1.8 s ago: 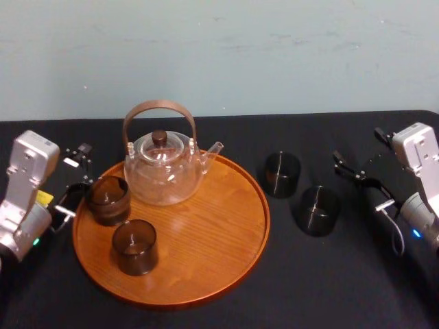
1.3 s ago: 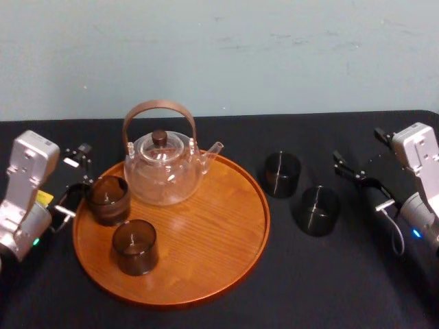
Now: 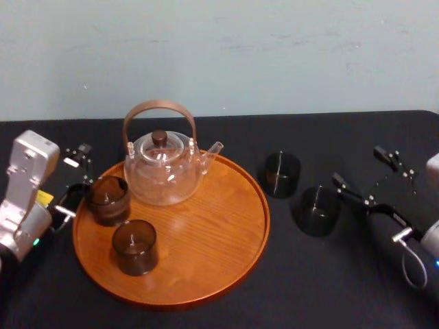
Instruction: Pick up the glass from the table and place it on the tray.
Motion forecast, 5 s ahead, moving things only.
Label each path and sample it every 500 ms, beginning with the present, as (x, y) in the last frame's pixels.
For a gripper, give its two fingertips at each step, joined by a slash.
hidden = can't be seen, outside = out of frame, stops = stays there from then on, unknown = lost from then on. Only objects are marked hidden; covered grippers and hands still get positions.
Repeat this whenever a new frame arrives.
smoky glass cup: (318, 211) (318, 211) (318, 211) (318, 211) (318, 211) (318, 211) (319, 211) (319, 210) (320, 209) (314, 210) (279, 216)
robot's right gripper: (337, 172)/(375, 149) (326, 199)/(362, 175) (331, 211)/(367, 190) (330, 217)/(364, 198) (317, 217)/(349, 198) (305, 213)/(336, 194) (302, 214)/(333, 196) (302, 212)/(333, 194) (303, 210)/(331, 194) (303, 210)/(330, 194) (281, 207)/(308, 187)

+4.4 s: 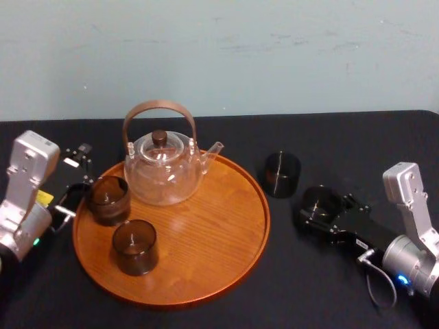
smoky glass cup: (320, 209) (286, 214) (252, 220) (224, 225) (218, 232) (212, 239) (210, 241) stops
robot's right gripper: (303, 210)/(331, 194) (290, 205)/(317, 186) (236, 225)/(261, 199) (202, 232)/(227, 205) (197, 240)/(220, 214) (193, 246)/(217, 220) (192, 246)/(218, 217) (203, 231)/(230, 200) (249, 224)/(278, 197) (310, 204)/(342, 185) (310, 180)/(341, 165)

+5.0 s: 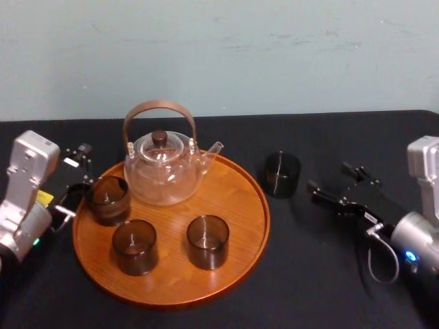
robot's right gripper: (310, 180)/(341, 165) (289, 178)/(319, 163) (275, 174)/(304, 158) (266, 171)/(294, 155) stops

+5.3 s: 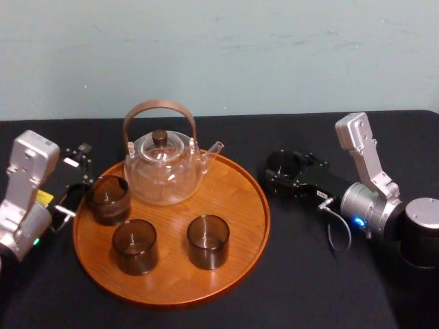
smoky glass cup: (283, 174) (283, 174) (283, 174) (283, 174) (283, 174) (284, 168) (271, 174) (256, 183) (246, 183) (240, 179) (235, 183)
robot's right gripper: (268, 170)/(294, 155) (268, 170)/(294, 155) (268, 170)/(294, 155) (268, 170)/(294, 155) (268, 170)/(294, 155) (270, 166)/(295, 149) (261, 166)/(286, 146) (240, 184)/(262, 161) (232, 182)/(254, 160) (225, 180)/(246, 158) (220, 184)/(240, 162)

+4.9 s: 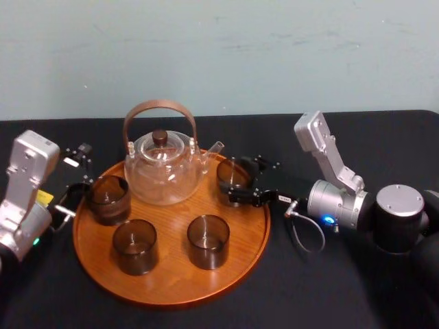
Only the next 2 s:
robot's right gripper: (221, 182)/(241, 160) (219, 190)/(239, 168) (219, 191)/(240, 168) (224, 177)/(247, 152) (244, 183)/(267, 158)

